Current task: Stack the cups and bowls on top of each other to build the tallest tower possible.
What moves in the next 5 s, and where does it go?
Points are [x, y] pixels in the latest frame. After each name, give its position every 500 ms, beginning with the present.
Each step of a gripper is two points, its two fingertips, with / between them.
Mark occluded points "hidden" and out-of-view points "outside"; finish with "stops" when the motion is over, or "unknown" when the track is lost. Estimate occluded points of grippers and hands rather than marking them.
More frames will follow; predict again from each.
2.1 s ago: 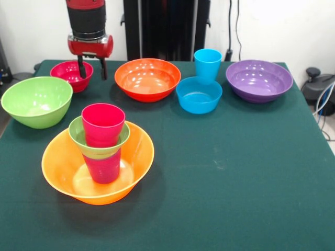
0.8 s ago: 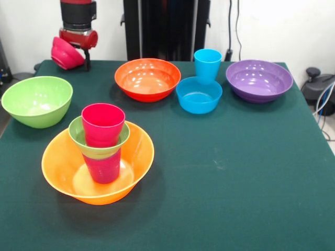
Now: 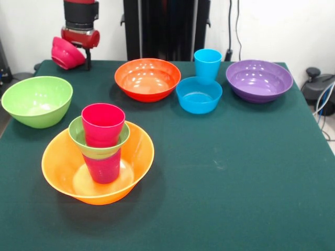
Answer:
small pink bowl: [67, 54] [67, 53] [56, 56] [48, 62] [48, 67] [46, 67] [46, 67] [50, 64] [57, 61] [63, 59] [64, 57]
gripper: [89, 69]/[78, 67] [90, 67]/[80, 64] [76, 52]/[76, 52] [71, 48]/[58, 42] [64, 48]/[51, 42] [65, 49]/[52, 43] [69, 58]/[56, 53] [82, 66]/[71, 62] [82, 65]/[82, 65] [86, 66]/[86, 66] [85, 65]/[83, 65]

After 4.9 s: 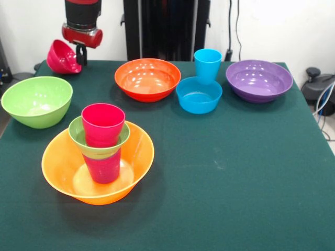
small pink bowl: [64, 58] [63, 55] [62, 54] [63, 55] [64, 57] [64, 57] [63, 55] [61, 54] [54, 50] [34, 43] [21, 41]
gripper: [85, 66]/[85, 66] [89, 67]/[77, 63] [87, 66]/[74, 62] [86, 66]/[74, 62] [80, 64]/[80, 64] [80, 64]/[80, 64] [86, 66]/[74, 61] [85, 65]/[72, 61] [70, 60]/[59, 53] [50, 53]/[44, 47] [35, 48]/[35, 48]

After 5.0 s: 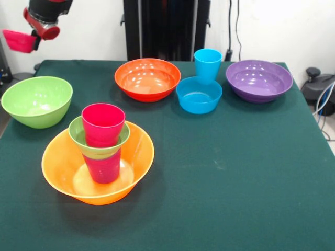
small pink bowl: [20, 41] [23, 39] [47, 28] [46, 33] [23, 52] [7, 59] [2, 39] hidden hidden [1, 51] [5, 62]
gripper: [35, 48]/[35, 48] [36, 46]/[36, 46] [61, 35]/[61, 35] [63, 37]/[63, 37] [38, 58]/[38, 58] [21, 66]/[21, 66] [16, 43]/[16, 43] outside outside [4, 49]/[4, 49] [27, 71]/[27, 71]

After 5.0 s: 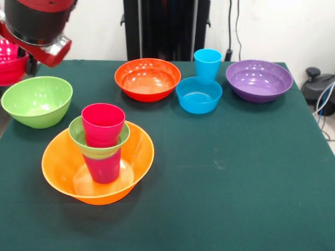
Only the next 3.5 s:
small pink bowl: [5, 62] [19, 75] [52, 90] [74, 92] [75, 76] [68, 64] [59, 69] [64, 87]
pink cup: [103, 126] [103, 126] [106, 126] [111, 127] [106, 127] stops
gripper: [27, 71]/[27, 71] [44, 83]/[44, 83] [78, 101]/[78, 101] [103, 102]/[103, 102] [109, 84]/[109, 84] [99, 76]/[99, 76] [89, 77]/[89, 77] [91, 99]/[91, 99]

